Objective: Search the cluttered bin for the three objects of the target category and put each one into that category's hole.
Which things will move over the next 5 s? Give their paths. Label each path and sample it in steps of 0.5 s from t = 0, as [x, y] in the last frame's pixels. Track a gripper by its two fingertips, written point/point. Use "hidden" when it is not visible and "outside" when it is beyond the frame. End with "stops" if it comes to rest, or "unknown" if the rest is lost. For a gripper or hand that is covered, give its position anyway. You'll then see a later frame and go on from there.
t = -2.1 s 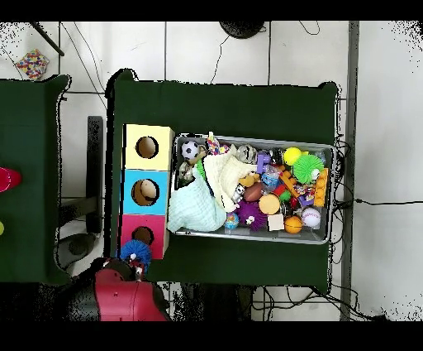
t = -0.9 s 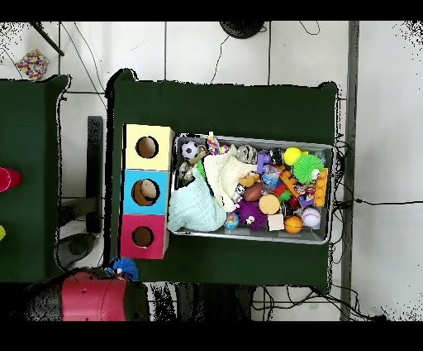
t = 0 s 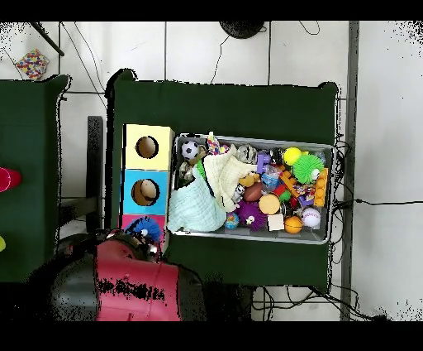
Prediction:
blue spiky ball: [143, 233] [175, 207] [181, 205] [188, 202] [195, 201] [202, 199] [206, 201] [206, 206] [235, 209] stops
yellow-green plastic cup: [0, 244] [1, 244] [4, 244] [6, 247] stops
gripper: [152, 229]/[152, 229] [185, 201]/[185, 201] [187, 202]/[187, 202] [189, 200]/[189, 200] [198, 200]/[198, 200] [205, 198]/[205, 198] [209, 199]/[209, 199] [202, 204]/[213, 204] [199, 203]/[212, 203] [198, 201]/[212, 201] [200, 194]/[214, 195]

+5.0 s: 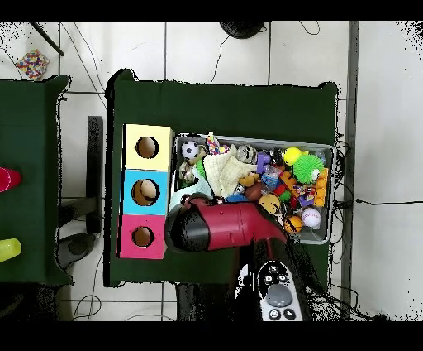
gripper: [200, 194]/[214, 195] [220, 180]/[234, 182] [238, 170]/[252, 173] [237, 166]/[251, 169] [227, 174]/[241, 174] [215, 182]/[228, 182] [211, 179]/[225, 178] [216, 173]/[230, 172] [216, 171]/[230, 170] [205, 170]/[218, 168] [191, 163]/[205, 161]

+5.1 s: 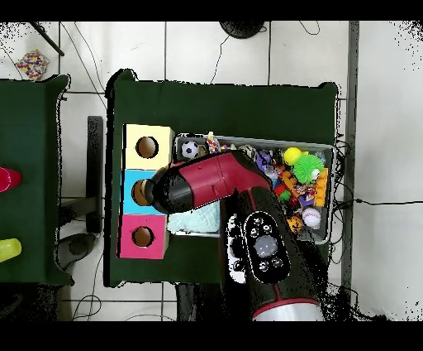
gripper: [187, 162]/[201, 160] [184, 161]/[198, 159] [189, 162]/[203, 160] [196, 162]/[210, 160] [204, 162]/[218, 160] [224, 165]/[238, 165] [238, 170]/[252, 171] [241, 175]/[254, 176] [241, 183]/[254, 184] [240, 188]/[252, 189] [238, 176]/[250, 177]

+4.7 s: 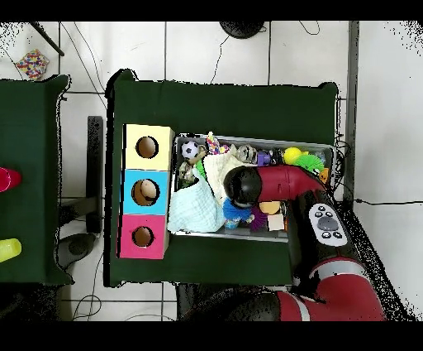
small brown plush animal: hidden hidden hidden hidden hidden hidden hidden [247, 177] [238, 174] hidden hidden
gripper: [239, 185]/[251, 186] [239, 178]/[251, 179] [240, 178]/[252, 179] [242, 177]/[253, 178] [244, 175]/[256, 178] [242, 173]/[254, 176] [246, 173]/[246, 173] [244, 172]/[244, 172] [234, 169]/[234, 169] [211, 172]/[211, 172] [209, 175]/[209, 175]

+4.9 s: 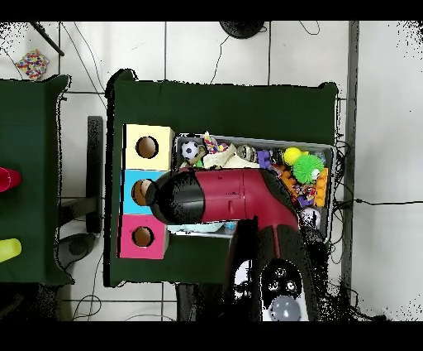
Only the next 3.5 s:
small brown plush animal: hidden [211, 181] [201, 202] [190, 223] [176, 241] [161, 251] [150, 249] [153, 244]
gripper: [209, 175]/[209, 175] [210, 177]/[210, 177] [200, 199]/[200, 199] [186, 225]/[186, 225] [170, 243]/[170, 243] [151, 255]/[151, 255] [144, 249]/[144, 249] [148, 242]/[148, 242]

